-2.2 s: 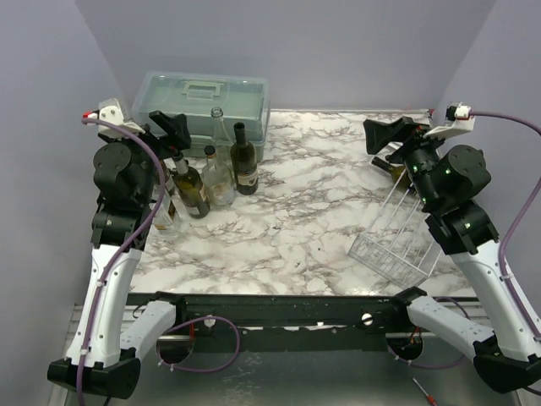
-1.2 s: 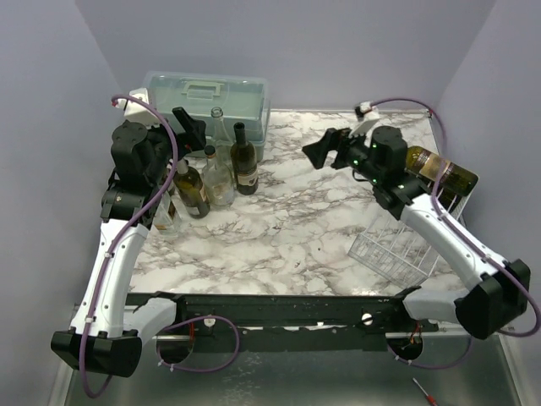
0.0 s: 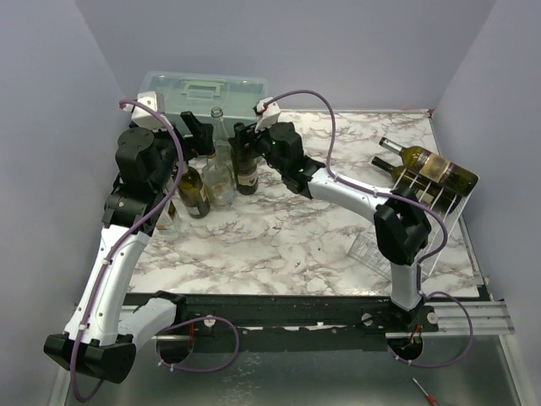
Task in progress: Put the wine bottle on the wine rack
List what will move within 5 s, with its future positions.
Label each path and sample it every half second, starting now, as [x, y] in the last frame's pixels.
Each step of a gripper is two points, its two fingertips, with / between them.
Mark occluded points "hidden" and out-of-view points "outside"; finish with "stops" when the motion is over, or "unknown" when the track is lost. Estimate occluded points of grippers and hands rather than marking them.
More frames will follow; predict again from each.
dark wine bottle with cream label: [244, 162] [244, 162] [266, 160] [304, 153] [330, 153] [348, 156] [356, 163] [363, 170] [369, 177] [374, 184] [380, 191]
white wire wine rack: [411, 228] [411, 228] [411, 228] [411, 228] [411, 228] [411, 228] [411, 228] [411, 228] [411, 228] [416, 230] [426, 234]
robot's left gripper: [177, 129]/[210, 124] [175, 128]/[209, 124] [176, 129]/[210, 125] [180, 129]/[214, 126] [184, 130]/[219, 128] [189, 132]/[224, 131] [191, 133]/[226, 133] [193, 134]/[228, 135] [193, 134]/[228, 135] [199, 136]/[234, 138] [206, 138]/[241, 142]
robot's right gripper: [228, 139]/[249, 131] [237, 135]/[244, 132] [254, 135]/[262, 131] [280, 137]/[285, 131] [303, 132]/[309, 127] [324, 137]/[330, 132] [331, 144]/[336, 138] [338, 150]/[343, 144] [342, 163]/[346, 157] [354, 173]/[358, 167] [362, 183]/[366, 177]

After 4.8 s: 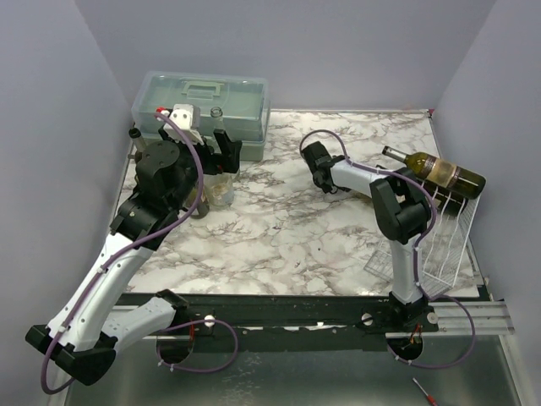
dark wine bottle with cream label: [378, 189] [384, 194] [393, 200] [408, 206] [419, 211] stops
robot's left gripper: [205, 137]/[240, 141] [207, 138]/[243, 142] [211, 139]/[246, 144] [213, 140]/[248, 146] [214, 140]/[249, 146] [213, 140]/[248, 146] [216, 141]/[251, 147] [224, 130]/[259, 136] [197, 138]/[234, 142] [181, 137]/[219, 139] [154, 141]/[193, 137]
robot's right gripper: [360, 181]/[364, 174] [363, 185]/[367, 178] [374, 196]/[377, 190] [381, 198]/[384, 191] [388, 201]/[391, 195] [386, 202]/[390, 191] [367, 200]/[376, 181] [317, 190]/[337, 173] [273, 165]/[294, 154] [216, 184]/[235, 169] [184, 175]/[202, 162]

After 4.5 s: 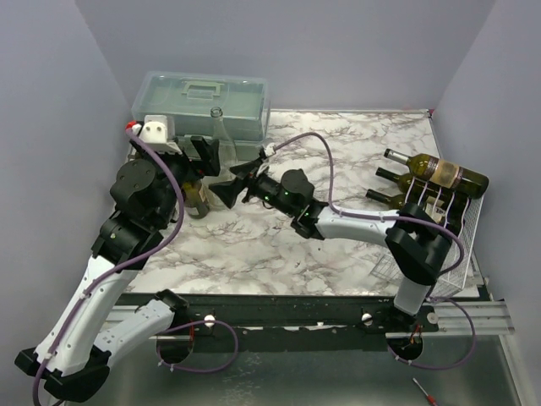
olive wine bottle with silver neck: [191, 188] [191, 188] [191, 188] [189, 191] [191, 198] [210, 209] [243, 221] [283, 225] [317, 222] [338, 218] [347, 221]
robot's left gripper: [178, 137]/[216, 139] [153, 141]/[193, 137] [150, 142]/[190, 137] [150, 142]/[189, 137] [151, 142]/[191, 137] [153, 141]/[192, 137] [158, 140]/[197, 136] stops
robot's right gripper: [211, 184]/[230, 168] [182, 175]/[200, 162] [169, 170]/[186, 158] [166, 172]/[176, 164] [170, 175]/[177, 169] [193, 189]/[199, 182] [222, 200]/[228, 192] [258, 204]/[263, 196] [288, 205]/[293, 198] [306, 205]/[308, 197] [318, 212]/[320, 204]

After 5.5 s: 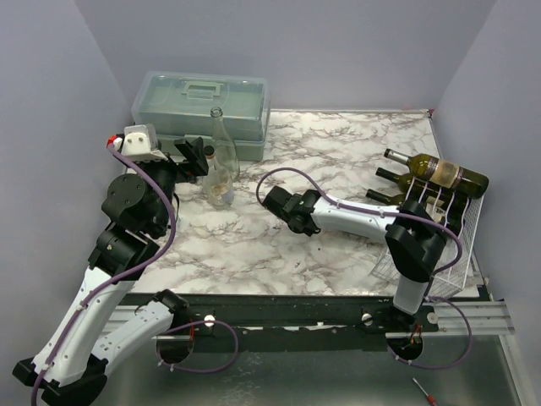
olive wine bottle with silver neck: [350, 222] [355, 222] [366, 226] [380, 229] [390, 231] [397, 232] [405, 233] stops
robot's left gripper: [162, 141]/[201, 137] [164, 142]/[202, 138] [166, 143]/[205, 141] [169, 144]/[207, 143] [172, 145]/[210, 145] [174, 145]/[212, 146] [177, 145]/[215, 146] [184, 146]/[222, 146] [185, 144]/[223, 145] [185, 144]/[223, 143] [127, 124]/[162, 110]
robot's right gripper: [325, 214]/[327, 206] [336, 219]/[338, 211] [347, 218]/[350, 211] [357, 224]/[360, 217] [371, 228]/[374, 221] [377, 231]/[380, 223] [374, 235]/[380, 219] [359, 238]/[369, 210] [328, 217]/[346, 192] [289, 193]/[316, 179] [290, 192]/[317, 179]

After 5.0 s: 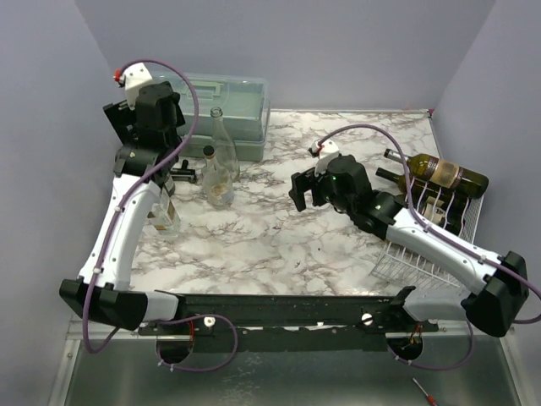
wine bottle with brown and white label: [155, 167] [155, 167] [151, 164] [145, 161] [140, 144] [130, 110] [162, 94] [257, 130] [293, 183] [291, 191] [290, 191]
robot's left gripper: [126, 124]/[161, 110] [111, 145]/[140, 133] [123, 147]/[139, 140] [128, 142]/[136, 139] [120, 123]/[128, 119] [101, 84]/[111, 79] [124, 66]/[134, 60] [246, 94]/[254, 93] [290, 163]/[298, 166] [295, 171]/[307, 177] [287, 162]/[317, 176]
robot's right gripper: [290, 192]/[317, 179] [296, 195]/[322, 180] [296, 198]/[323, 183] [297, 199]/[324, 184] [297, 201]/[323, 187] [294, 203]/[320, 189] [296, 199]/[323, 186] [325, 190]/[355, 182] [326, 202]/[355, 196] [313, 212]/[340, 205] [306, 212]/[331, 203]

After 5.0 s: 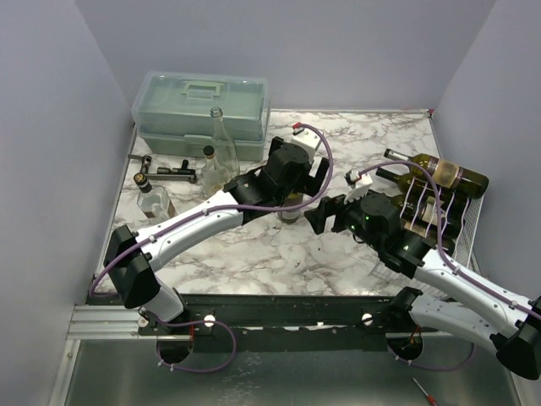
wine bottle with brown and white label: [290, 191] [290, 191] [290, 191] [290, 191] [290, 191] [298, 194] [322, 206] [339, 223] [344, 233] [353, 238] [365, 244]
robot's left gripper: [288, 161]/[318, 175] [281, 145]/[314, 160] [235, 129]/[274, 139] [218, 132]/[258, 139] [217, 130]/[256, 137] [217, 130]/[256, 136] [208, 130]/[248, 133] stops
robot's right gripper: [306, 212]/[331, 202] [302, 206]/[327, 195] [290, 197]/[314, 182] [279, 184]/[304, 171] [280, 166]/[294, 161] [284, 167]/[292, 163] [297, 175]/[304, 169] [308, 200]/[314, 194] [310, 215]/[314, 208] [319, 223]/[323, 216] [330, 232]/[334, 225]

